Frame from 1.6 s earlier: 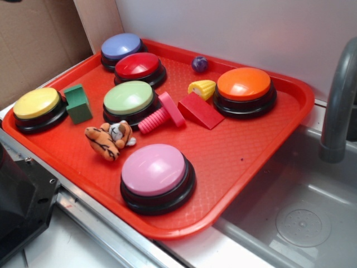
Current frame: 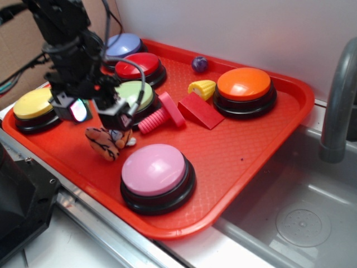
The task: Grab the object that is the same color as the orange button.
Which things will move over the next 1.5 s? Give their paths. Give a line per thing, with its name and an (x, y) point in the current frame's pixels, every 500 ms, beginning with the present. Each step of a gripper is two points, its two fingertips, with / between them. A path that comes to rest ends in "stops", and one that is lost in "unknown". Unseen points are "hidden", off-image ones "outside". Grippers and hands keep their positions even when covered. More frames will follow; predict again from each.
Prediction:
orange plush tiger: (109, 140) (108, 140) (105, 140) (95, 118)
robot's right gripper: (85, 121)/(121, 126) (94, 140)/(130, 144) (96, 144)/(123, 145) (82, 109)/(102, 110)

